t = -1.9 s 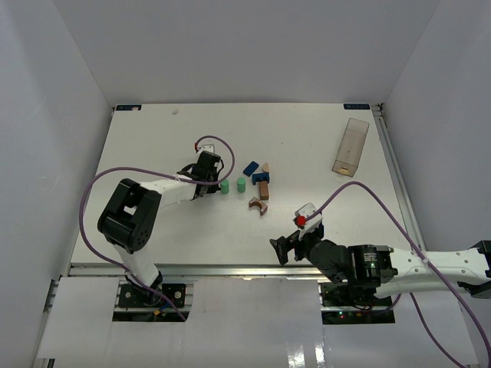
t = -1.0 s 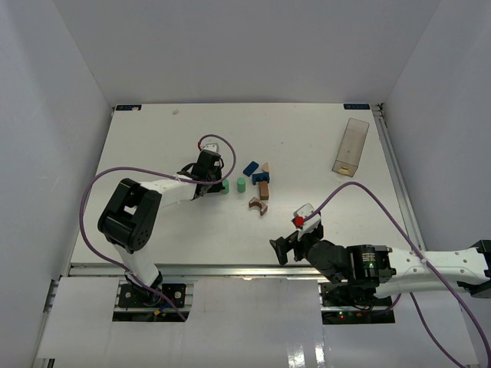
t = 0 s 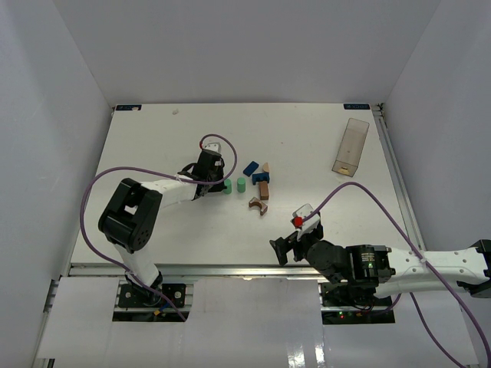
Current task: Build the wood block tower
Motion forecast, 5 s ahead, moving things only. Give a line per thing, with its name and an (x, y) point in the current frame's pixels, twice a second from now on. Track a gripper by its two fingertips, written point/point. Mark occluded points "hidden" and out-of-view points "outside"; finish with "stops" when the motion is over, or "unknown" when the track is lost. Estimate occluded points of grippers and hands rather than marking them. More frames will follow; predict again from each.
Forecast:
blue rectangular block: (251, 169) (251, 169) (251, 169) (251, 169) (251, 169) (251, 169) (251, 169) (251, 169) (254, 162) (255, 157) hidden
robot's left gripper: (222, 184)/(222, 184) (223, 185)/(223, 185) (223, 185)/(223, 185) (219, 185)/(219, 185) (211, 169)/(232, 166) (199, 190)/(217, 188) (193, 188)/(212, 185) stops
robot's right gripper: (271, 240)/(294, 223) (270, 240)/(294, 223) (270, 241)/(294, 223) (270, 240)/(294, 223) (280, 162)/(303, 163) (247, 145)/(260, 147) (243, 162)/(257, 165) (243, 165)/(258, 169) (247, 163)/(255, 164) (253, 140)/(260, 137) (238, 148)/(241, 140)

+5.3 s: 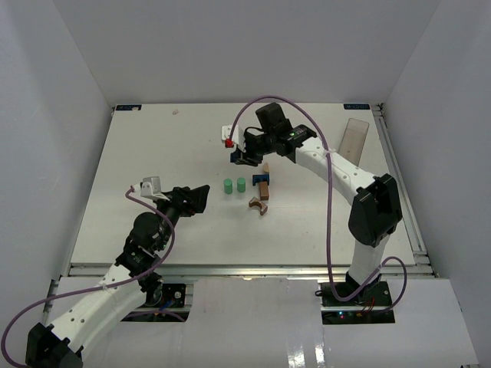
blue rectangular block: (239, 158) (236, 167) (235, 171) (234, 175) stops
robot's right gripper: (235, 162)/(235, 153) (231, 176)/(230, 168) (229, 183)/(228, 175) stops

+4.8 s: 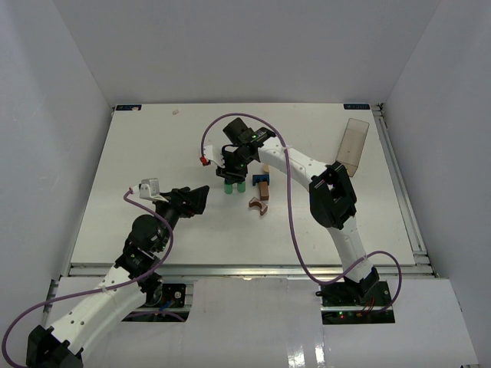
robot's left gripper: (190, 187)/(207, 186) (190, 187)/(207, 186) (190, 187)/(208, 186) (190, 187)/(208, 186) (211, 187)/(211, 187) (217, 172)/(217, 172) (219, 177)/(219, 177) (223, 175)/(223, 175) (225, 176)/(225, 176) (223, 175)/(223, 175) (203, 170)/(217, 168)
robot's right gripper: (229, 183)/(229, 175) (230, 183)/(229, 176) (230, 185)/(229, 174) (230, 185)/(230, 172) (236, 170)/(241, 157) (263, 188)/(272, 184) (266, 185)/(275, 182) (266, 184)/(276, 180) (266, 182)/(277, 178) (267, 181)/(278, 177) (263, 177)/(274, 175)

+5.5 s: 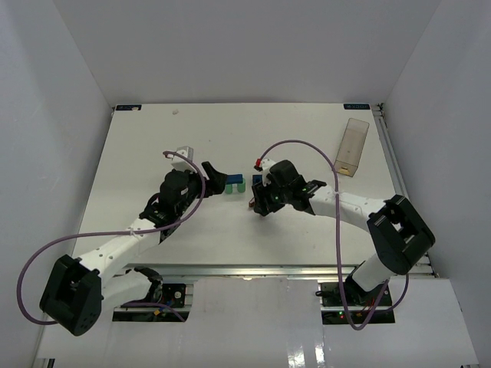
brown arch block: (259, 205) (255, 204) (249, 201) (249, 201) (250, 200) (253, 207) (249, 210) (244, 212) (244, 212) (245, 214) (247, 218)
robot's left gripper: (207, 177)/(226, 175) (210, 186)/(229, 186) (212, 191)/(227, 192) (209, 193)/(224, 194) (207, 194)/(222, 195) (214, 204)/(227, 206) (231, 212)/(239, 213) (236, 212)/(242, 213) (238, 212)/(241, 212) (241, 214)/(244, 215) (241, 216)/(243, 219)
robot's right gripper: (255, 210)/(265, 204) (256, 213)/(265, 207) (252, 211)/(260, 204) (249, 207)/(258, 198) (252, 206)/(258, 201) (259, 215)/(265, 210) (251, 219)/(257, 213) (245, 218)/(251, 211) (245, 219)/(251, 212) (242, 225)/(253, 211) (254, 227)/(262, 211)

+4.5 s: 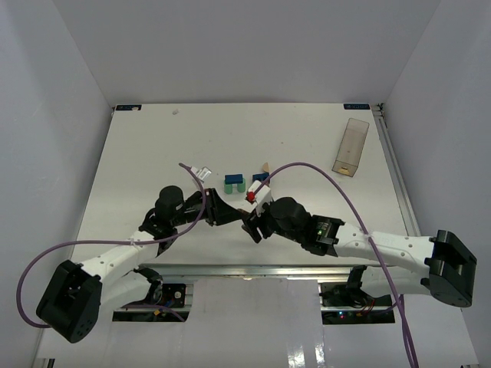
brown arch block: (245, 214) (246, 218) (244, 225) (242, 226) (242, 227) (241, 220) (239, 170) (236, 167) (235, 170) (233, 173) (232, 175)
robot's left gripper: (241, 214)/(244, 215) (240, 218)/(242, 221) (238, 222)/(239, 228) (238, 223)/(239, 229) (238, 224)/(238, 231) (236, 217)/(239, 232) (203, 185)/(219, 188) (182, 192)/(200, 190) stops
robot's right gripper: (242, 226)/(254, 212) (256, 223)/(262, 208) (250, 230)/(250, 218) (248, 233)/(247, 224) (243, 235)/(243, 224) (243, 231)/(243, 224) (238, 167)/(241, 160) (238, 173)/(238, 165) (235, 179)/(234, 171) stops

